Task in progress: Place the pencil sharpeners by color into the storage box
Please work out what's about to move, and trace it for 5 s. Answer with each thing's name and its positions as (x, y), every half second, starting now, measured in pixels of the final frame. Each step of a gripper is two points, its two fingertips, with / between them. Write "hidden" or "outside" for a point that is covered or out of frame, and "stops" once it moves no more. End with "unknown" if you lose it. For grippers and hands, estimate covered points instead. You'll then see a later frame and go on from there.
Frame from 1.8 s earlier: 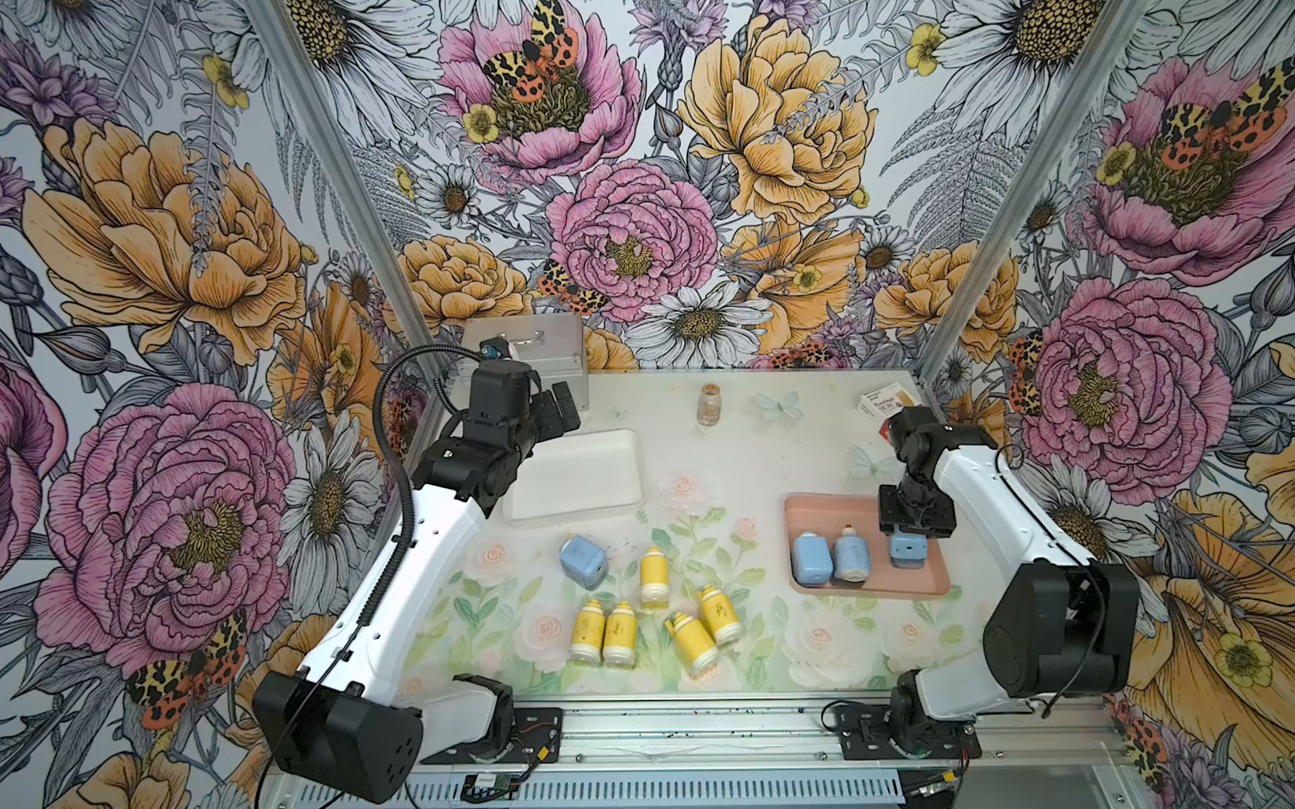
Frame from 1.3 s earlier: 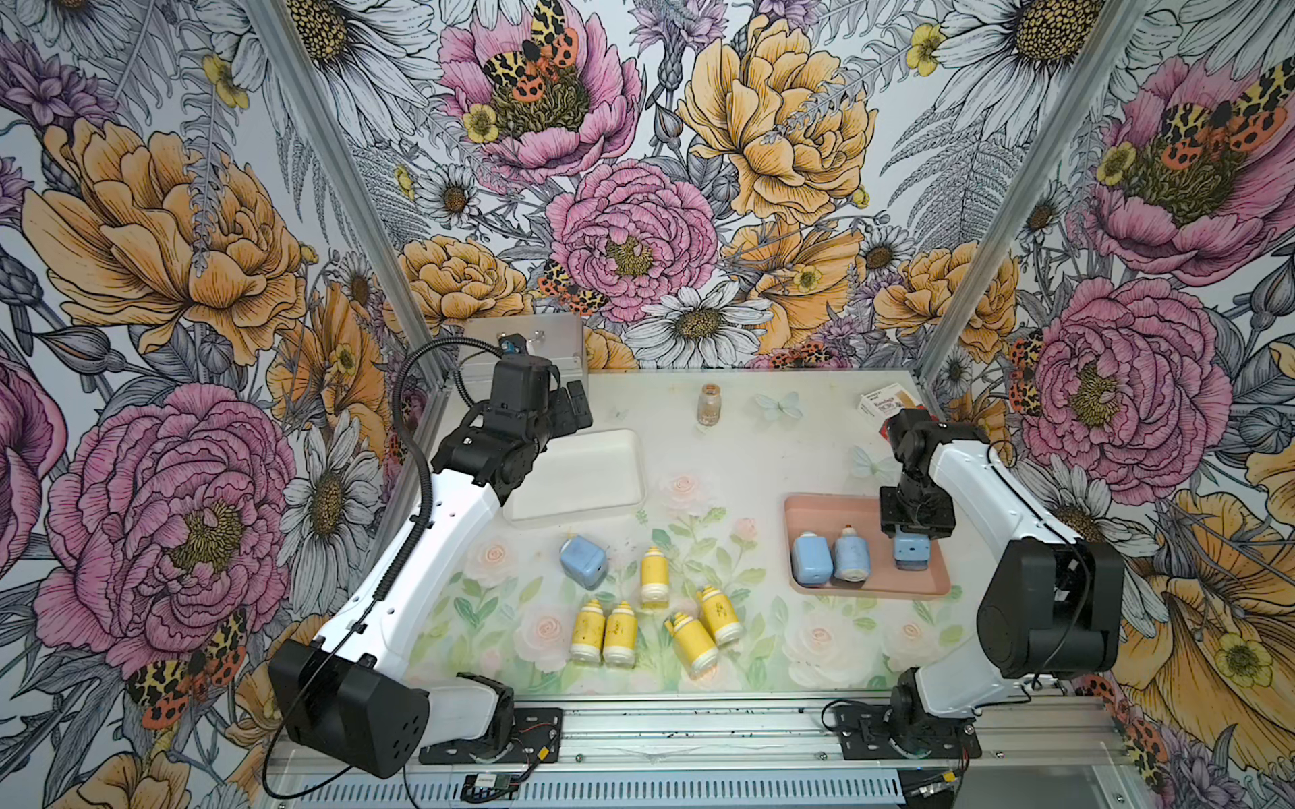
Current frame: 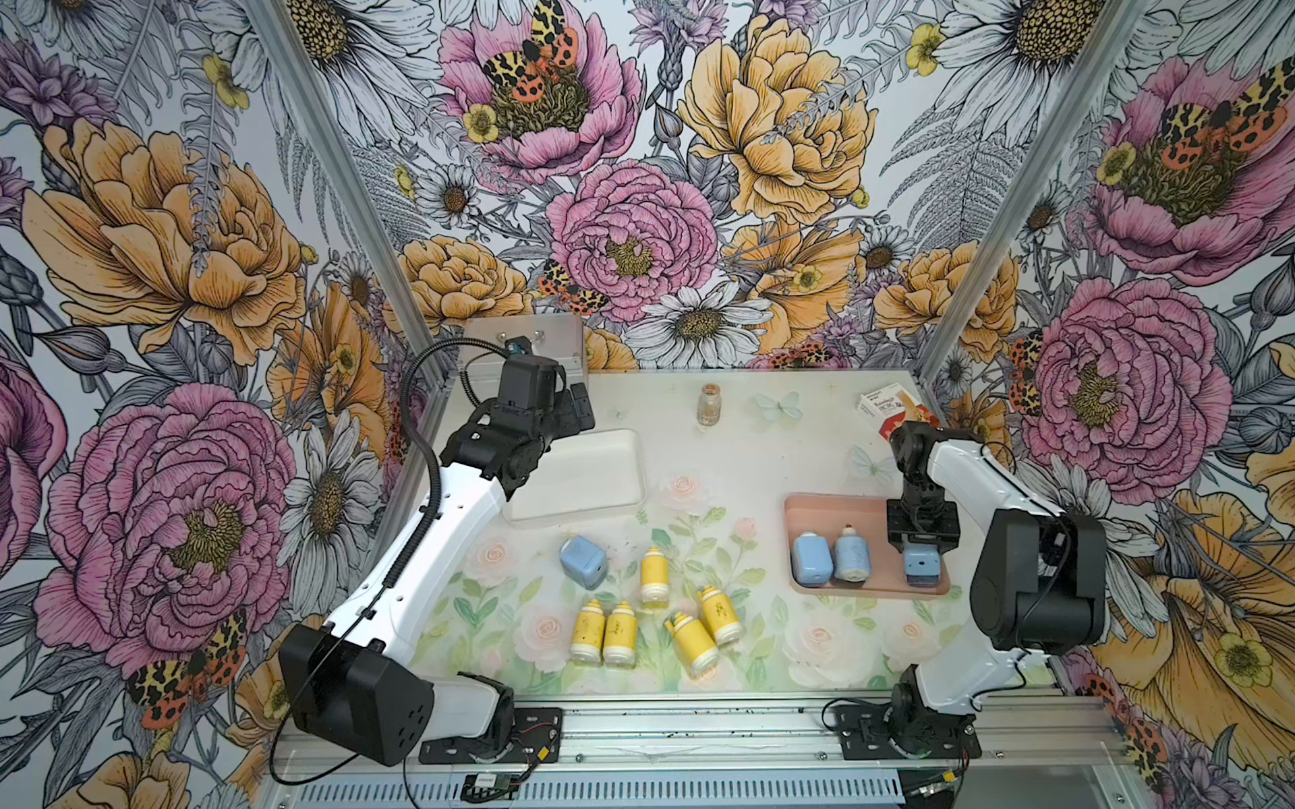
robot's left gripper: (525, 411)/(581, 398) (524, 408)/(581, 394) (521, 407)/(578, 393) (512, 406)/(570, 391) (478, 417)/(534, 397) (458, 423)/(513, 401) (444, 446)/(499, 420) (429, 450)/(484, 421) stops
robot's right gripper: (904, 550)/(938, 553) (906, 551)/(946, 553) (911, 547)/(952, 549) (895, 529)/(936, 532) (863, 489)/(901, 493) (737, 466)/(771, 459) (649, 484)/(679, 471) (607, 523)/(637, 505) (573, 561)/(602, 535) (572, 570)/(600, 544) (574, 564)/(595, 545)

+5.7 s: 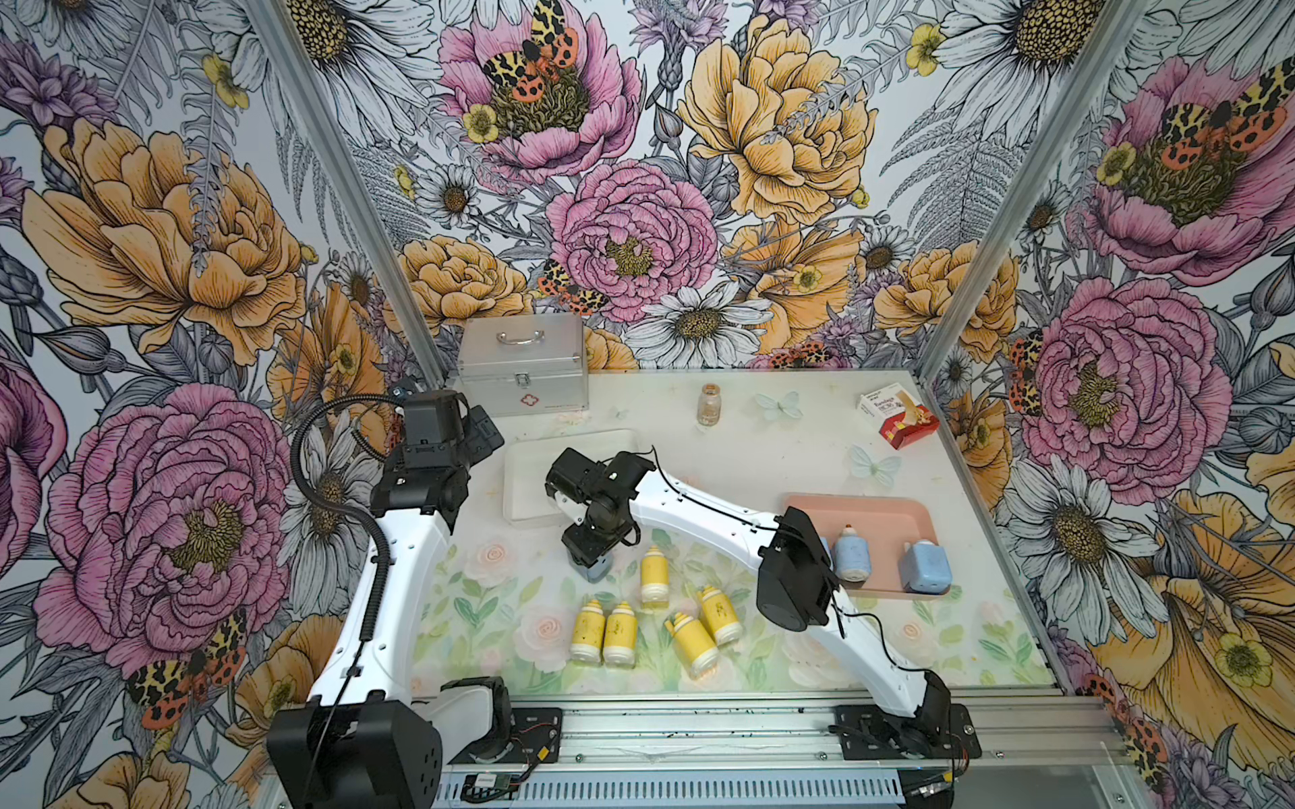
blue pencil sharpener: (589, 556) (613, 534) (706, 504) (809, 501) (848, 519) (887, 536) (891, 548) (888, 555) stops
robot's right gripper: (579, 559)/(600, 540) (593, 540)/(615, 521) (684, 499)/(710, 483) (824, 499)/(857, 495) (887, 524)/(922, 528) (880, 530)/(914, 535) (872, 538)/(904, 544) stops

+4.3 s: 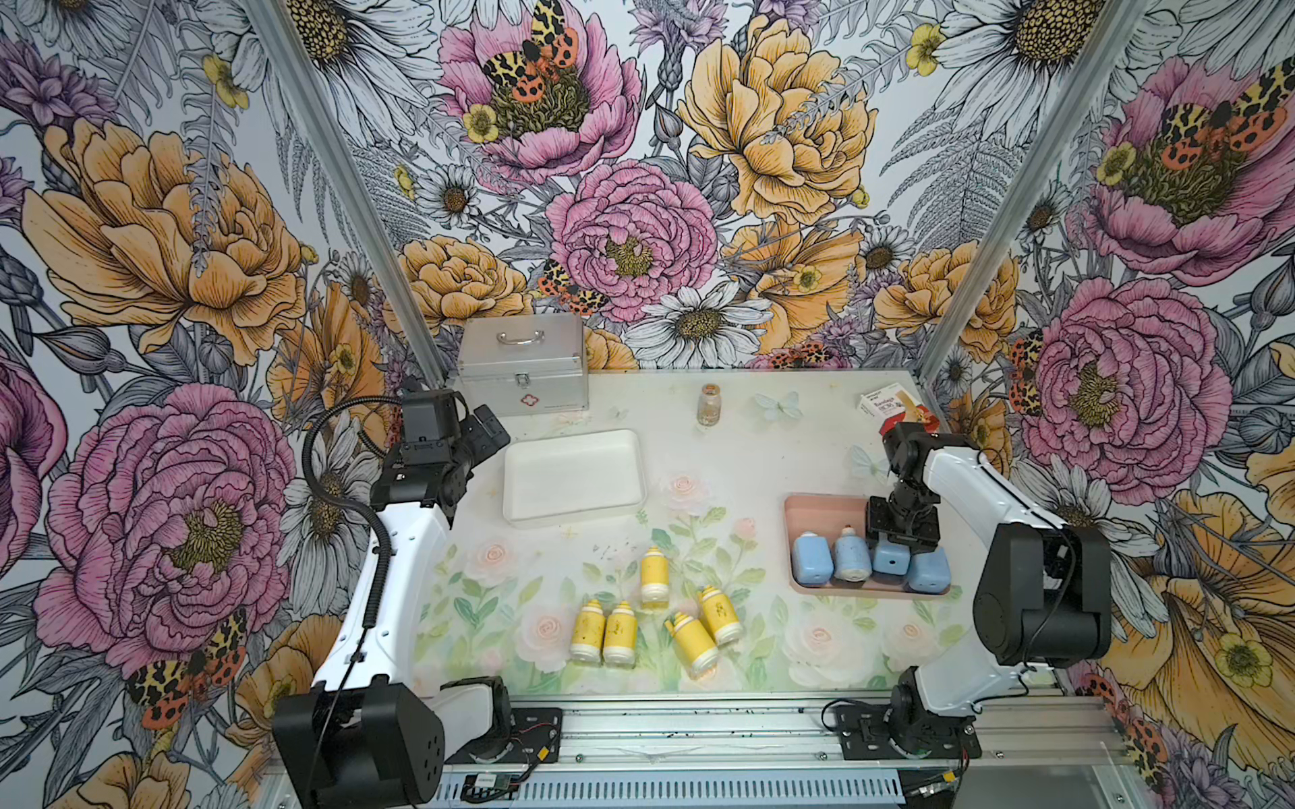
robot's left gripper: (441, 453)/(490, 421) (442, 453)/(491, 421) (442, 453)/(491, 421) (442, 452)/(490, 420) (441, 451)/(490, 419) (440, 451)/(488, 419) (440, 451)/(488, 419) (446, 455)/(493, 423) (468, 457)/(516, 433) (490, 482)/(531, 466) (510, 489)/(539, 480)
robot's right gripper: (872, 546)/(907, 553) (871, 546)/(907, 553) (867, 546)/(899, 551) (861, 546)/(892, 547) (869, 548)/(900, 547) (866, 551)/(904, 549) (869, 551)/(907, 548) (876, 497)/(916, 499) (740, 463)/(766, 462) (642, 468)/(661, 467) (637, 483)/(649, 482)

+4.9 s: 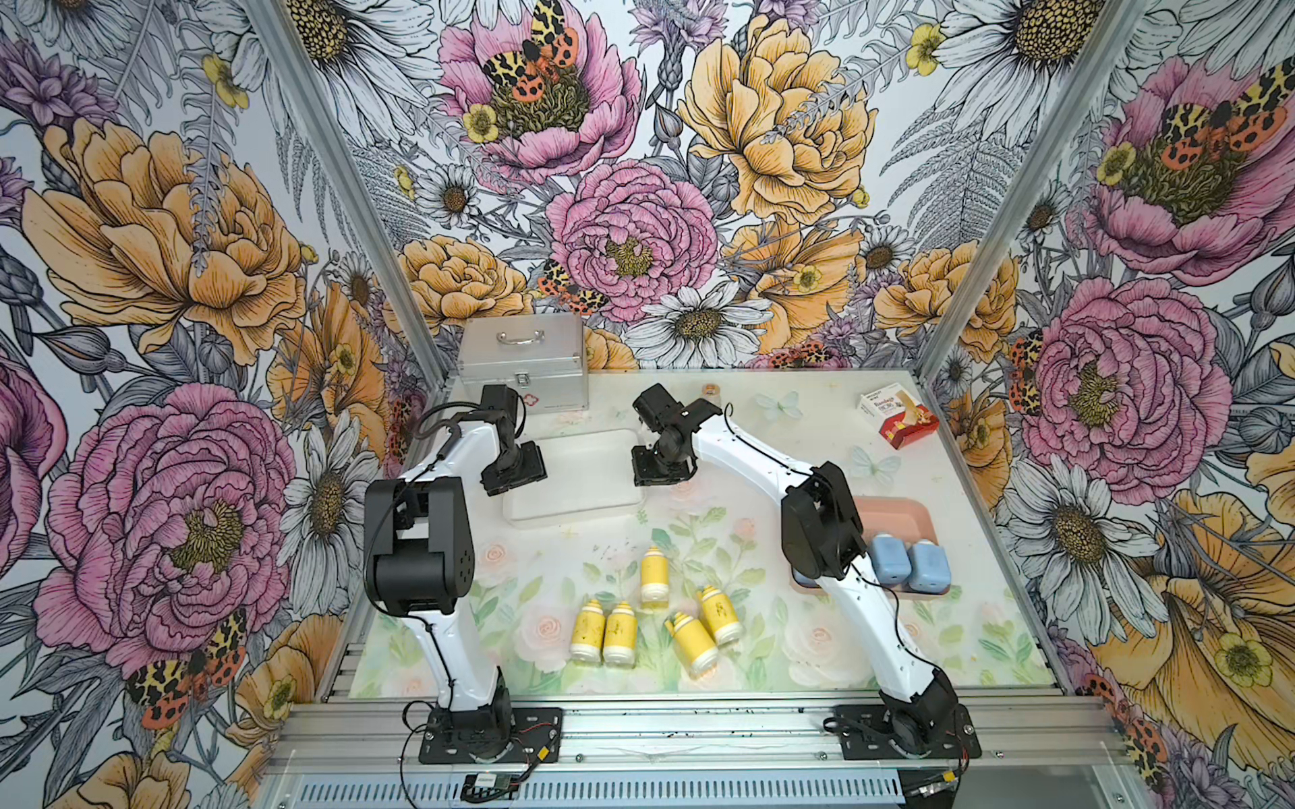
white storage tray: (573, 475) (573, 480) (596, 490) (654, 489) (668, 502) stops
robot's left gripper: (509, 487)/(539, 477) (510, 489)/(537, 480) (498, 465)/(533, 453) (531, 469)/(568, 462) (547, 473)/(585, 468) (537, 454)/(578, 446) (526, 457)/(568, 448) stops
robot's right gripper: (636, 482)/(650, 481) (641, 488)/(645, 488) (661, 495)/(662, 495) (723, 501)/(724, 501) (737, 516)/(745, 515) (744, 512)/(759, 511) (729, 580)/(747, 572) (720, 605)/(736, 595) (703, 621)/(738, 604) (702, 626)/(735, 612) (711, 629)/(737, 619)

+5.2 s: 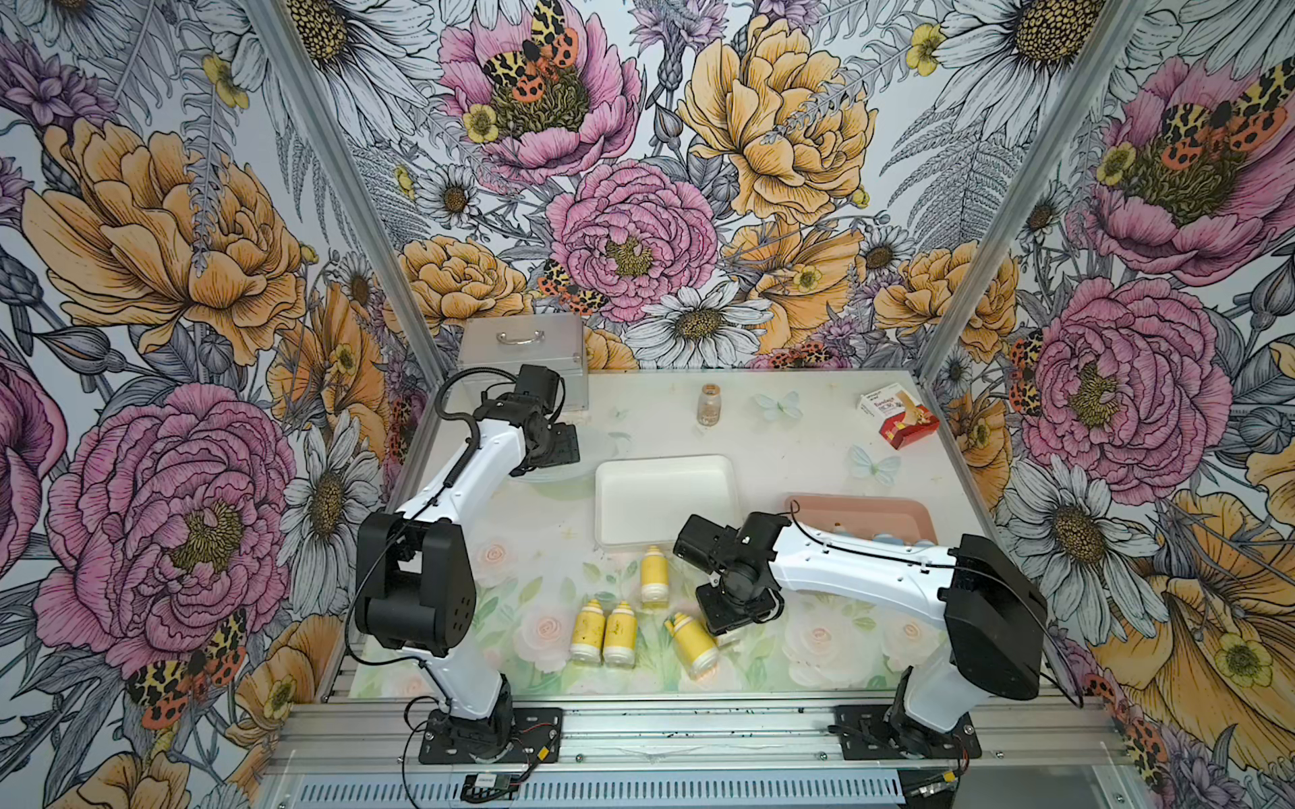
yellow pencil sharpener: (724, 615) (722, 578) (720, 542) (722, 503) stops
robot's right gripper: (712, 627)/(737, 618) (719, 608)/(743, 600) (714, 547)/(739, 540) (710, 510)/(734, 504) (708, 506)/(731, 500) (707, 506)/(730, 501) (713, 510)/(736, 506) stops

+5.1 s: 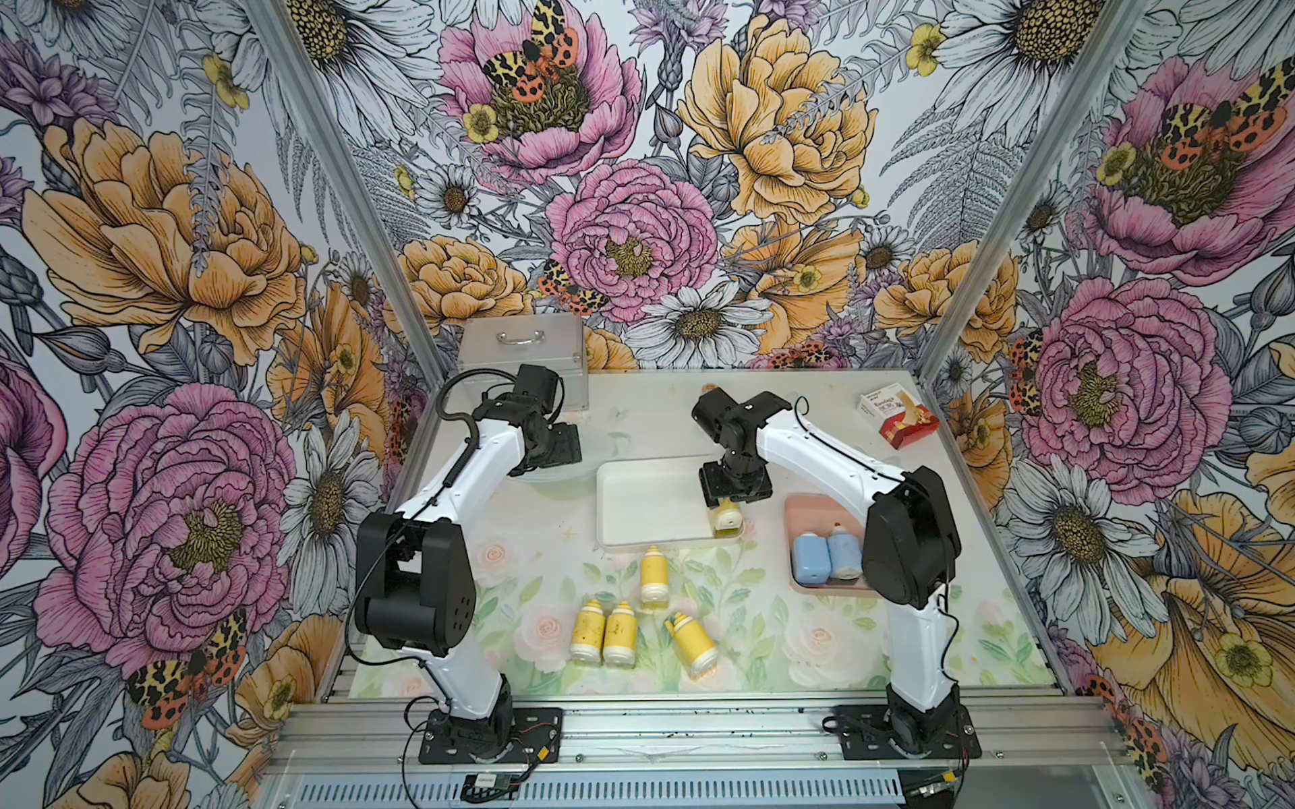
yellow pencil sharpener: (692, 643) (692, 643) (692, 643) (692, 643) (692, 643) (692, 643) (692, 643) (696, 645) (710, 639) (703, 600) (697, 560)
robot's right gripper: (711, 506)/(745, 500) (706, 515)/(742, 504) (702, 573)/(739, 555) (689, 617)/(725, 596) (679, 642)/(714, 619) (674, 653)/(709, 628) (681, 653)/(712, 632) (683, 651)/(707, 636) (698, 643)/(722, 629) (693, 603)/(718, 591) (683, 567)/(707, 556)

